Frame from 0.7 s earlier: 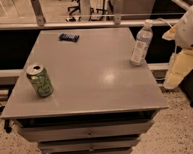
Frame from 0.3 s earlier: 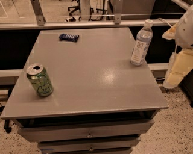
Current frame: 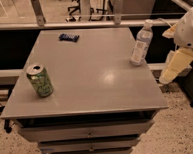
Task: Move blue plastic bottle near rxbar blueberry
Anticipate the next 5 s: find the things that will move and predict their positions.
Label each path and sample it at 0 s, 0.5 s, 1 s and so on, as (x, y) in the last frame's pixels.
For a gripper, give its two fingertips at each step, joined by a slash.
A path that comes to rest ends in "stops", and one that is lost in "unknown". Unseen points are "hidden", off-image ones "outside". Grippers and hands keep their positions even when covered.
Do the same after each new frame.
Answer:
clear plastic water bottle: (142, 44) (142, 44) (142, 44) (142, 44) (142, 44) (141, 43) (139, 37) (136, 32) (127, 29) (110, 23) (94, 21)
robot gripper: (163, 81)/(162, 75) (155, 66)/(156, 60) (148, 55)/(150, 49) (141, 50)/(145, 42) (136, 48)/(140, 40) (134, 44)/(137, 37) (131, 37)/(135, 31) (128, 33)/(132, 27) (119, 29)/(122, 23) (103, 23)/(106, 18) (87, 21)/(90, 16)

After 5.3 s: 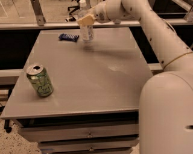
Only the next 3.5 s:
robot gripper: (78, 22)/(81, 17) (77, 22)/(80, 17) (76, 23)/(79, 18) (75, 23)/(79, 18) (76, 23)/(79, 18) (75, 26)/(79, 18) (78, 29)/(82, 18) (82, 29)/(86, 19)

